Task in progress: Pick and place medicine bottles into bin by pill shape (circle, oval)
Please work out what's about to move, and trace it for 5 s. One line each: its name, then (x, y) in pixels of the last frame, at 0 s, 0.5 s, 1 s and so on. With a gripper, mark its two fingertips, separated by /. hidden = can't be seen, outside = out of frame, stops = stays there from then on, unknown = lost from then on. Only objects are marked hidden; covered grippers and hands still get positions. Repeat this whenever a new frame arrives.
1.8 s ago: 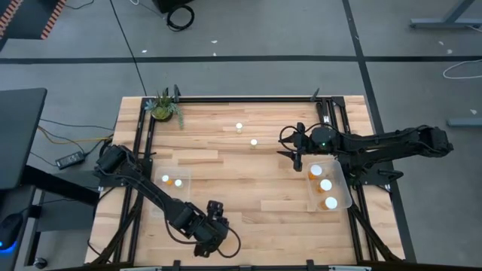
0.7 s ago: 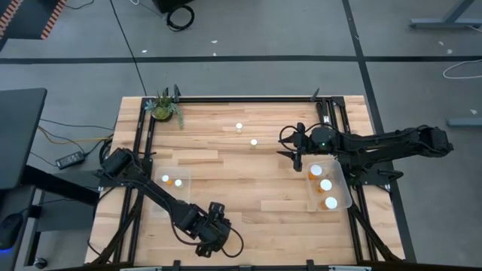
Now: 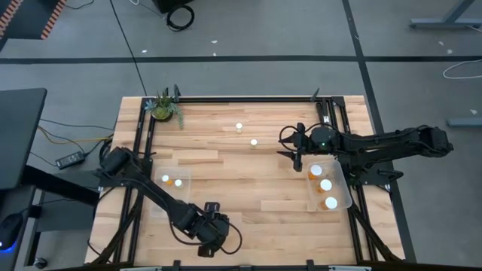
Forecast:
robot's left gripper: (220, 226)/(218, 239) (217, 218)/(217, 231) (226, 204)/(226, 217) (241, 187)/(239, 200) (252, 179)/(250, 191) (251, 177)/(249, 188) (245, 182)/(242, 193) (244, 183)/(241, 194) (242, 182)/(237, 197) (229, 179)/(226, 193) (225, 177)/(223, 186)
robot's right gripper: (277, 152)/(278, 142) (277, 152)/(278, 142) (277, 153)/(278, 144) (279, 161)/(280, 151) (281, 169)/(283, 159) (282, 169)/(284, 160) (282, 169)/(284, 159) (282, 169)/(284, 159) (282, 169)/(285, 159) (282, 171)/(284, 161) (277, 173)/(279, 164)

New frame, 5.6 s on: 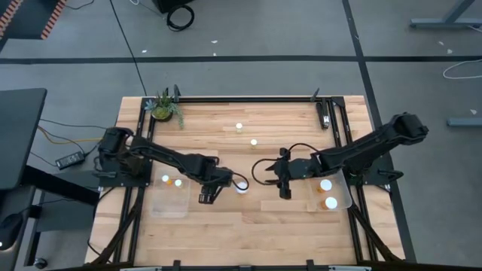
robot's left gripper: (215, 180)/(214, 188) (212, 178)/(211, 187) (209, 177)/(209, 185) (210, 178)/(209, 186) (213, 177)/(213, 186) (213, 176)/(214, 185) (214, 176)/(214, 185) (214, 176)/(214, 185) (213, 176)/(214, 185) (207, 176)/(208, 184) (207, 174)/(208, 182)
robot's right gripper: (265, 181)/(266, 170) (255, 185)/(254, 174) (246, 187)/(245, 175) (243, 184)/(242, 173) (241, 187)/(240, 176) (240, 193)/(238, 179) (242, 196)/(239, 181) (243, 196)/(240, 181) (243, 194)/(240, 182) (243, 193)/(241, 182) (249, 190)/(247, 179)

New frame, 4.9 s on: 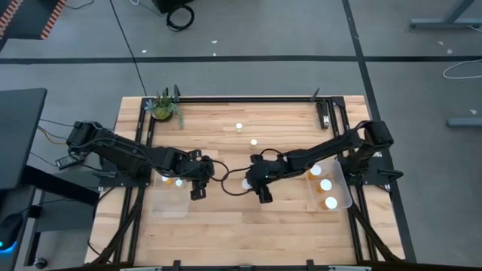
large amber pill bottle with white cap: (247, 184) (254, 181) (269, 181) (286, 181) (307, 186) (313, 181) (316, 180) (318, 179) stops
robot's right gripper: (248, 191)/(246, 179) (254, 188)/(252, 176) (269, 186)/(268, 174) (285, 186)/(285, 174) (308, 191)/(307, 179) (313, 186)/(314, 174) (317, 184)/(319, 173) stops

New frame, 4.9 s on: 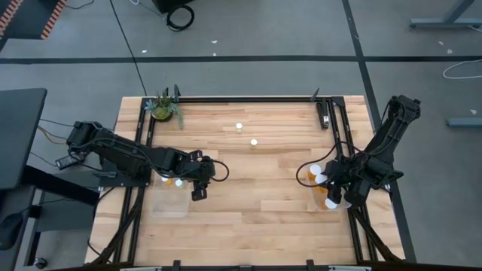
robot's left gripper: (209, 174)/(210, 183) (209, 174)/(210, 183) (209, 174)/(210, 183) (214, 173)/(215, 181) (223, 156)/(225, 163) (229, 140)/(232, 147) (231, 131)/(234, 138) (234, 123)/(237, 132) (235, 119)/(238, 130) (239, 119)/(241, 131) (239, 122)/(241, 133)
robot's right gripper: (319, 185)/(322, 175) (320, 187)/(323, 177) (316, 189)/(319, 180) (316, 188)/(320, 177) (315, 185)/(318, 172) (312, 180)/(313, 168) (303, 177)/(303, 166) (291, 169)/(291, 159) (282, 168)/(282, 157) (278, 167)/(278, 157) (278, 167)/(278, 156)

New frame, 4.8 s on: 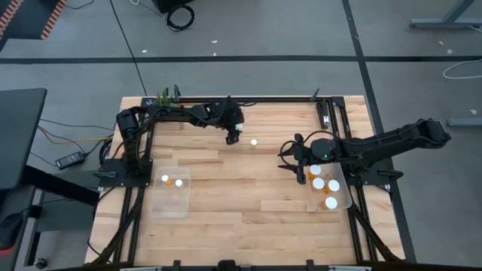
small pale pill bottle with white cap: (239, 128) (238, 128) (238, 129) (239, 130) (242, 133) (242, 133) (243, 133) (243, 133) (242, 132) (247, 137) (259, 141)
robot's left gripper: (239, 121)/(241, 132) (238, 122)/(241, 132) (240, 124)/(241, 131) (240, 124)/(241, 130) (238, 134)/(239, 138) (237, 128)/(241, 136) (238, 132)/(242, 141) (238, 135)/(241, 140) (237, 131)/(239, 135) (247, 137)/(248, 142) (261, 141)/(261, 146)
robot's right gripper: (278, 167)/(278, 156) (278, 167)/(278, 156) (278, 167)/(278, 156) (278, 167)/(278, 157) (278, 168)/(277, 157) (278, 168)/(277, 158) (278, 167)/(277, 157) (278, 167)/(277, 157) (276, 165)/(276, 155) (275, 156)/(276, 146) (272, 154)/(273, 144)

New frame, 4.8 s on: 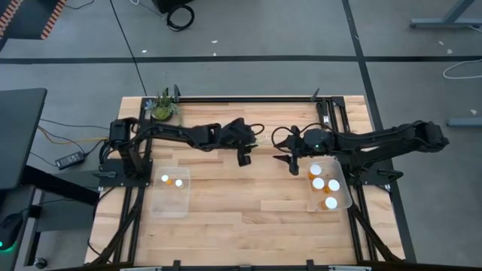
small pale pill bottle with white cap: (252, 140) (270, 143) (275, 140) (279, 135) (280, 131) (281, 128) (281, 128) (279, 130) (275, 136) (271, 142) (267, 144)
robot's left gripper: (256, 139)/(257, 145) (267, 142)/(267, 148) (271, 138)/(272, 145) (274, 135)/(276, 141) (277, 130)/(278, 136) (278, 128)/(280, 134) (278, 127)/(280, 133) (278, 129)/(279, 136) (269, 131)/(270, 143) (267, 132)/(269, 145) (263, 135)/(265, 150)
robot's right gripper: (273, 157)/(274, 147) (272, 151)/(273, 141) (275, 147)/(275, 137) (274, 143)/(275, 132) (276, 137)/(277, 125) (279, 135)/(279, 123) (278, 133)/(278, 125) (276, 133)/(277, 127) (274, 138)/(274, 132) (271, 147)/(271, 141) (265, 149)/(265, 144)

